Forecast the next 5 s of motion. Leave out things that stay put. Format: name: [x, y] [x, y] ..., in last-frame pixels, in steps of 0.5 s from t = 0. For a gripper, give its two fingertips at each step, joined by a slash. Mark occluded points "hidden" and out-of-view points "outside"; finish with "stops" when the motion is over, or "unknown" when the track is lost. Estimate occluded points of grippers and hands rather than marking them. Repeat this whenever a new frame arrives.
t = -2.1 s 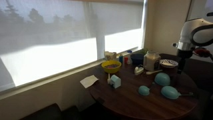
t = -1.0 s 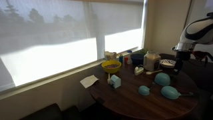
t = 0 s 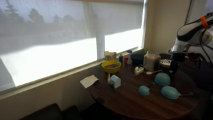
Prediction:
gripper: [172, 77]/[170, 76] [171, 78]/[170, 77] [169, 75]/[169, 75] [167, 72]/[167, 72] [167, 65]/[167, 64] [169, 60]/[169, 60] [170, 61]/[172, 62] [176, 65]/[178, 64] [178, 74]/[178, 69] [180, 78]/[178, 73] [179, 78]/[178, 72]

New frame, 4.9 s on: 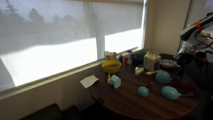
large deep teal measuring cup: [165, 77] [165, 77] [165, 77] [165, 78] [164, 78] [164, 78] [164, 77] [164, 75] [164, 73] [166, 69] [164, 71]
gripper: [180, 78]/[178, 72] [179, 79]/[177, 73] [179, 80]/[177, 76] [180, 80]/[178, 77] [182, 80]/[181, 77] [182, 80]/[182, 80] [180, 81]/[180, 82] [179, 82]/[180, 82] [179, 82]/[179, 82] [179, 76]/[180, 77] [176, 75]/[176, 76]

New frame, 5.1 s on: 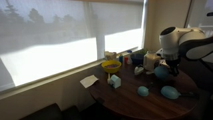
gripper: [175, 74]/[175, 75] [173, 72]/[173, 73] [170, 69]/[170, 70] [169, 68]/[170, 69] [169, 68]/[169, 69] [168, 65]/[169, 72] [171, 63]/[172, 74] [177, 65]/[180, 74] [186, 74]/[193, 82] [188, 84]/[197, 90] [187, 89]/[196, 94]

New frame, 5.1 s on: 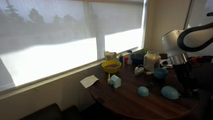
wide shallow teal measuring cup: [173, 93] [173, 92] [172, 90] [173, 92] [176, 95] [178, 97] stops
gripper: [188, 90]/[196, 95] [190, 93]/[193, 95] [188, 93]/[189, 93] [186, 85]/[186, 85] [183, 79]/[184, 80] [176, 76]/[181, 80] [172, 75]/[178, 80] [163, 75]/[166, 78] [155, 78]/[154, 78] [154, 80]/[150, 80] [154, 82]/[148, 82]

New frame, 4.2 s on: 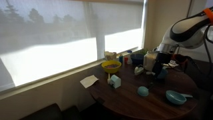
small teal measuring cup: [144, 90] [144, 90] [143, 91] [143, 91] [141, 92] [138, 91] stops
gripper: [155, 79]/[152, 79] [154, 81]/[149, 81] [154, 83]/[148, 82] [153, 85]/[149, 84] [152, 86]/[150, 86] [149, 83]/[149, 83] [148, 82]/[147, 82] [151, 84]/[149, 85] [152, 84]/[154, 89] [147, 83]/[153, 89] [146, 84]/[150, 89]

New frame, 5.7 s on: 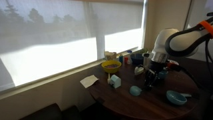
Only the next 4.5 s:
small teal measuring cup: [137, 90] [136, 88] [137, 86] [138, 80] [146, 81] [156, 86] [157, 85] [154, 86] stops
gripper: [146, 86]/[149, 90] [147, 87]/[148, 89] [146, 84]/[148, 86] [148, 79]/[150, 81] [156, 78]/[157, 80] [169, 83]/[171, 85] [171, 87]/[171, 87] [169, 86]/[169, 86] [170, 87]/[169, 87] [172, 88]/[170, 85]

